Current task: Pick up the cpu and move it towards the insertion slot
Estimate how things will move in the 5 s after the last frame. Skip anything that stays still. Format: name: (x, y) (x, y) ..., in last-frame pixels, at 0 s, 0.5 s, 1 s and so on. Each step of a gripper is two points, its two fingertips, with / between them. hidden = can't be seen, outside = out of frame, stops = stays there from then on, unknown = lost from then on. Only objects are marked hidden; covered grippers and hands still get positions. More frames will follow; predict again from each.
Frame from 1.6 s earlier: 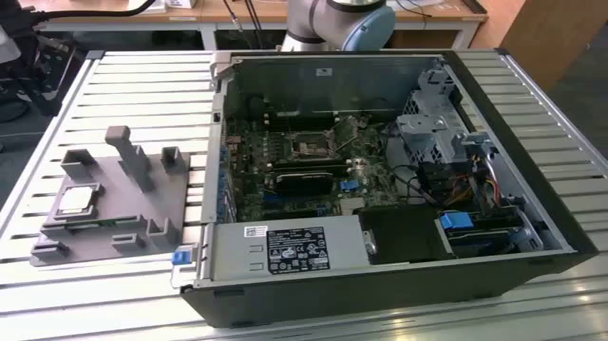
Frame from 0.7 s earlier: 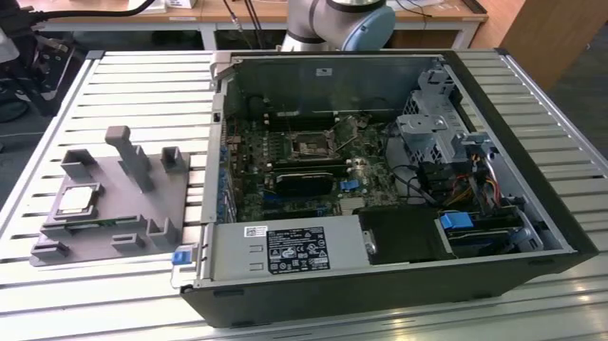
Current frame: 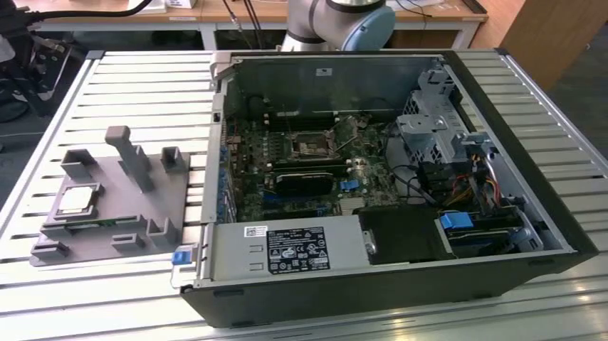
gripper: (48, 111)/(48, 111) (46, 111)/(45, 111) (44, 111)/(43, 111) (42, 111)/(42, 111) (42, 112)/(42, 112) (43, 113)/(42, 113) (42, 114)/(42, 114) (42, 115)/(41, 115) stops

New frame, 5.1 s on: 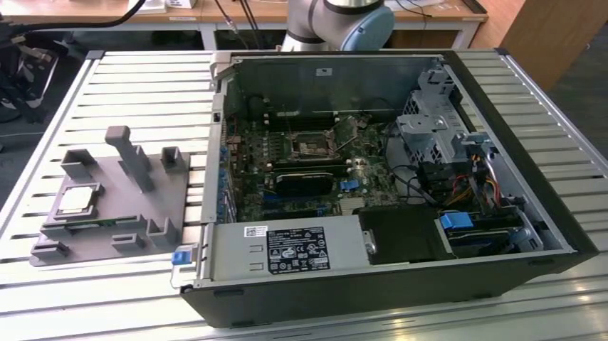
gripper: (38, 118)/(37, 118) (36, 118)/(36, 119) (35, 121)/(35, 121) (34, 124)/(34, 124) (34, 126)/(34, 126) (34, 128)/(34, 128) (34, 130)/(34, 130) stops

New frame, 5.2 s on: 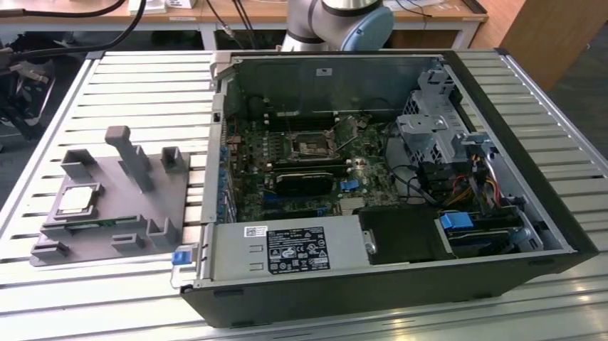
gripper: (36, 134)/(35, 134) (36, 135)/(35, 135) (36, 136)/(36, 136) (36, 137)/(36, 137) (37, 138)/(36, 138) (37, 139)/(37, 139) (37, 141)/(37, 141) (36, 144)/(36, 144) (36, 146)/(36, 146) (41, 149)/(33, 150) (50, 150)/(26, 152)

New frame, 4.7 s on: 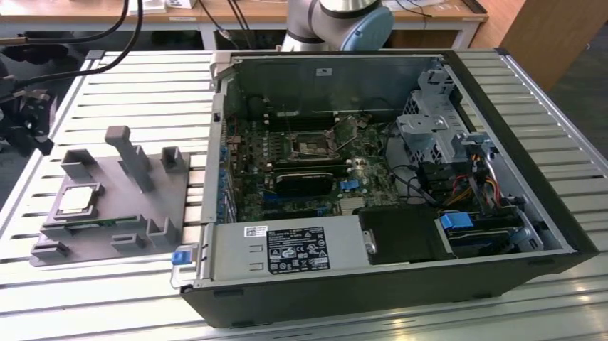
gripper: (45, 150)/(30, 151) (53, 150)/(23, 152) (59, 150)/(16, 153) (63, 151)/(14, 154) (64, 152)/(15, 156) (65, 154)/(16, 158) (65, 156)/(17, 159) (66, 159)/(18, 162) (68, 163)/(21, 167) (70, 166)/(23, 170) (72, 168)/(25, 171)

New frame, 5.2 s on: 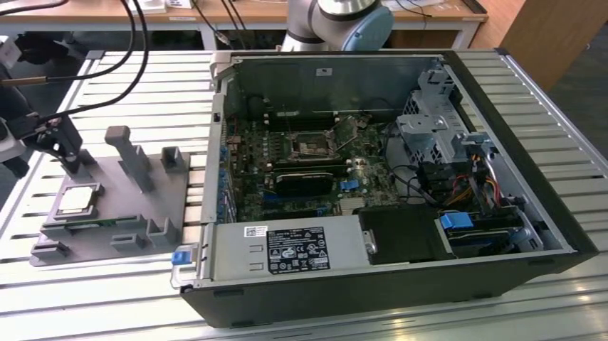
gripper: (73, 169)/(26, 172) (74, 171)/(28, 175) (77, 175)/(31, 179) (80, 179)/(34, 184) (82, 183)/(37, 188) (85, 186)/(41, 191) (88, 189)/(44, 194) (90, 191)/(46, 196) (92, 193)/(49, 198) (94, 195)/(52, 199) (93, 197)/(56, 200)

